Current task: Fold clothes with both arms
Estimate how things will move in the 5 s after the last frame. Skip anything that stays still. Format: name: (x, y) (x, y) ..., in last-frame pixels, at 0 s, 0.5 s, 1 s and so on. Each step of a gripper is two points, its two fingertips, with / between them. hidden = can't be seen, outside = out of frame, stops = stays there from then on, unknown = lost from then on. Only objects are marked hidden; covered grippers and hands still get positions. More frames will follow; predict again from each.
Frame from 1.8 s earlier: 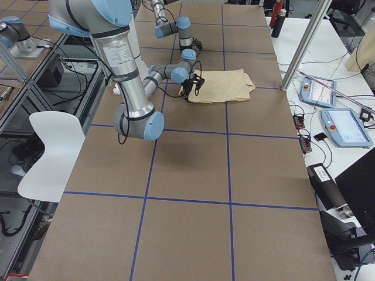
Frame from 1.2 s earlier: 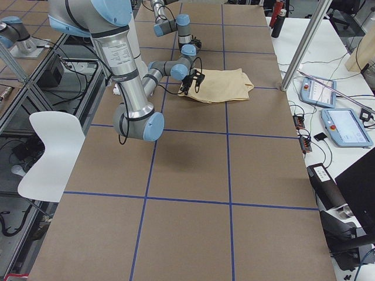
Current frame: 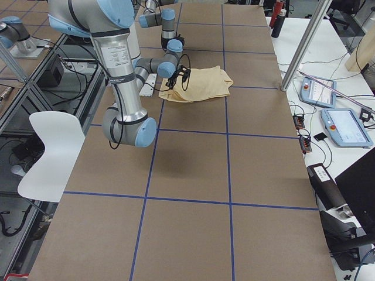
pale yellow T-shirt: (196, 84) (202, 84) (208, 83) (214, 82) (217, 82) (219, 81) stops
robot's left gripper: (168, 68)/(168, 68) (181, 59)/(181, 59) (206, 60)/(206, 60) (223, 60)/(223, 60) (225, 64)/(225, 64) (227, 64)/(228, 64) (230, 62)/(230, 62) (234, 52)/(238, 56) (238, 44)/(241, 49) (241, 38)/(244, 43) (241, 37)/(244, 42)
robot's right gripper: (171, 89)/(171, 89) (189, 83)/(189, 84) (208, 81)/(207, 81) (222, 85)/(222, 85) (229, 83)/(229, 83) (231, 82)/(231, 82) (234, 81)/(232, 84) (239, 74)/(233, 84) (223, 64)/(219, 75) (203, 64)/(204, 73) (199, 69)/(203, 74)

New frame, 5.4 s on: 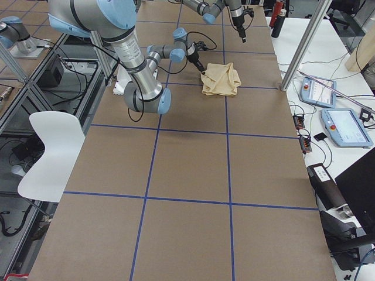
robot's right gripper: (200, 70)/(204, 74) (201, 71)/(205, 74) (200, 71)/(204, 75) (201, 73)/(204, 75) (202, 73)/(203, 74) (204, 71)/(204, 71) (216, 69)/(216, 69) (231, 75)/(231, 75) (237, 83)/(237, 83) (238, 79)/(240, 83) (240, 80)/(242, 89)

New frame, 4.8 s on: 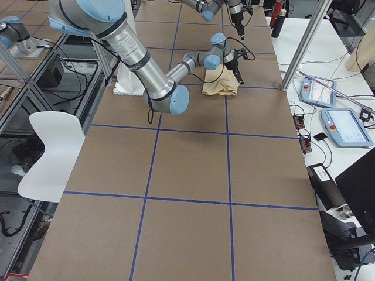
robot's left gripper: (239, 35)/(242, 40) (240, 22)/(240, 27) (238, 11)/(236, 17) (236, 1)/(234, 7) outside outside outside outside outside/(213, 2) stops
robot's right gripper: (239, 77)/(242, 84) (239, 90)/(241, 100) (239, 116)/(242, 130) (227, 157)/(231, 174) (223, 166)/(225, 186) (215, 173)/(216, 194) (211, 177)/(211, 198) (211, 177)/(211, 197) (210, 176)/(210, 197) (211, 174)/(210, 194) (213, 171)/(212, 191)

